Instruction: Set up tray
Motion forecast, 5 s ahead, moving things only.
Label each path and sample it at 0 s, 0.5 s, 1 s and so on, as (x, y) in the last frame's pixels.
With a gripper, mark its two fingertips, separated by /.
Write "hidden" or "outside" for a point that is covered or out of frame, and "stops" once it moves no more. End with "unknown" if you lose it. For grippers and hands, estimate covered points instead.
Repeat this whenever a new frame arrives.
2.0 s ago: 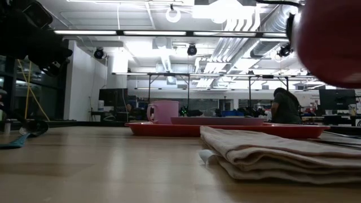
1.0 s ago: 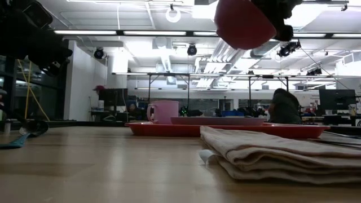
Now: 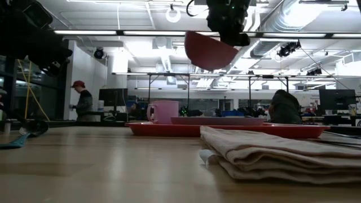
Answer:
pink bowl: (210, 51) (216, 61) (216, 74) (215, 95) (217, 104) (217, 103) (216, 102) (217, 105) (217, 108) (215, 109) (213, 110)
robot's right gripper: (222, 55)/(222, 55) (227, 62)/(227, 62) (227, 75)/(227, 75) (228, 93)/(228, 93) (230, 101)/(230, 101) (229, 100)/(229, 100) (229, 101)/(229, 101) (229, 103)/(229, 103) (232, 110)/(232, 110) (226, 110)/(226, 110) (227, 110)/(228, 111)

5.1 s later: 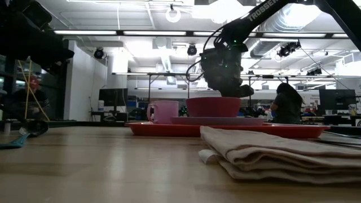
robot's left gripper: (75, 55)/(64, 45) (75, 55)/(64, 45) (75, 55)/(64, 45) (75, 56)/(63, 46) (75, 56)/(63, 46) (74, 55)/(62, 45) (66, 51)/(50, 39) (66, 50)/(50, 38) stops
robot's right gripper: (227, 110)/(229, 111) (224, 105)/(227, 107) (226, 90)/(229, 91) (235, 74)/(238, 76) (242, 52)/(243, 55) (245, 45)/(245, 48) (246, 60)/(247, 64) (268, 101)/(268, 105) (254, 110)/(255, 113) (246, 110)/(246, 114) (241, 114)/(242, 118)

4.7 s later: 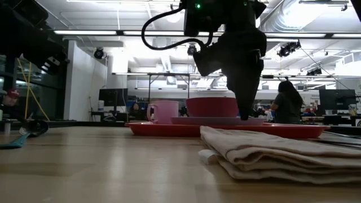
folded beige cloth napkin: (285, 155) (285, 155) (285, 155) (285, 158) (286, 163) stops
robot's right gripper: (243, 113)/(243, 117) (243, 119)/(243, 122) (246, 134)/(246, 136) (246, 135)/(246, 137) (249, 137)/(248, 137) (249, 137)/(248, 138) (253, 135)/(253, 138) (256, 133)/(256, 137) (250, 126)/(251, 127) (253, 140)/(253, 140) (261, 149)/(260, 148)

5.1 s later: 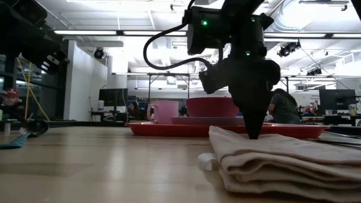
folded beige cloth napkin: (287, 163) (289, 159) (288, 155) (289, 148) (294, 138) (295, 130) (293, 124) (291, 121) (289, 118) (287, 116) (286, 118)
knife with cream handle: (347, 144) (347, 144) (350, 144) (352, 144) hidden hidden (355, 144) (351, 144) (346, 145) (341, 145) (339, 145)
robot's right gripper: (262, 150)/(261, 149) (264, 151)/(264, 150) (271, 140)/(271, 140) (283, 110)/(283, 110) (291, 104)/(291, 104) (286, 100)/(286, 100) (279, 99)/(279, 99) (278, 99)/(278, 99) (278, 101)/(278, 101) (275, 104)/(275, 104) (270, 107)/(270, 107)

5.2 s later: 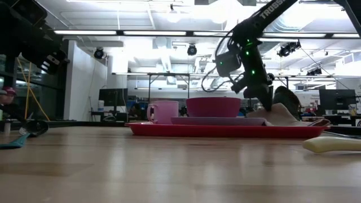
folded beige cloth napkin: (285, 118) (285, 121) (285, 124) stops
robot's right gripper: (272, 110)/(272, 110) (281, 120)/(281, 120) (264, 124)/(264, 124) (266, 125)/(266, 125) (263, 125)/(263, 125) (262, 126)/(262, 126) (262, 126)/(263, 124) (263, 126)/(264, 123) (262, 125)/(263, 122) (259, 100)/(261, 97) (277, 76)/(280, 75)

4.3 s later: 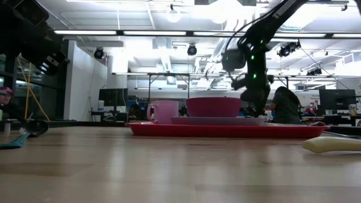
robot's right gripper: (261, 113)/(262, 111) (263, 81)/(266, 80) (295, 73)/(299, 72) (310, 71)/(315, 70) (316, 95)/(322, 94) (321, 120)/(327, 119) (317, 126)/(323, 125) (312, 127)/(315, 127) (312, 127)/(318, 126) (318, 129)/(325, 128) (321, 136)/(329, 135)

